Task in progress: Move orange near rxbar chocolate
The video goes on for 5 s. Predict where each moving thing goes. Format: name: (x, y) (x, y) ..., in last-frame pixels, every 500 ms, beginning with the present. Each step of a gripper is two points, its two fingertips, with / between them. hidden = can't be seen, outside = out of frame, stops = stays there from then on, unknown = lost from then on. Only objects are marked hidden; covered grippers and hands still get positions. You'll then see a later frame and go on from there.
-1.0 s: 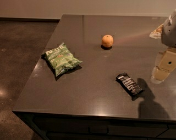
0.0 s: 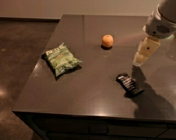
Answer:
orange: (108, 41) (108, 41) (108, 41) (108, 41) (108, 41) (108, 41) (108, 41) (110, 40) (115, 40) (121, 48) (125, 56)
robot gripper: (137, 65)/(144, 29) (125, 57)/(138, 25) (116, 53)/(131, 25) (109, 51)/(124, 27) (105, 50)/(118, 29) (103, 49)/(114, 32) (105, 47)/(111, 35) (108, 46)/(111, 38) (113, 46)/(115, 38) (119, 55)/(121, 46) (123, 64)/(125, 54)

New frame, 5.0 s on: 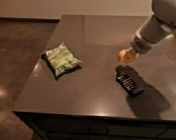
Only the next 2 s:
orange: (125, 56) (122, 61) (120, 63) (120, 64) (120, 65)
robot gripper: (123, 64)/(125, 54) (120, 69)/(123, 58) (117, 71)/(120, 60) (117, 72)/(120, 61) (117, 72)/(120, 62)

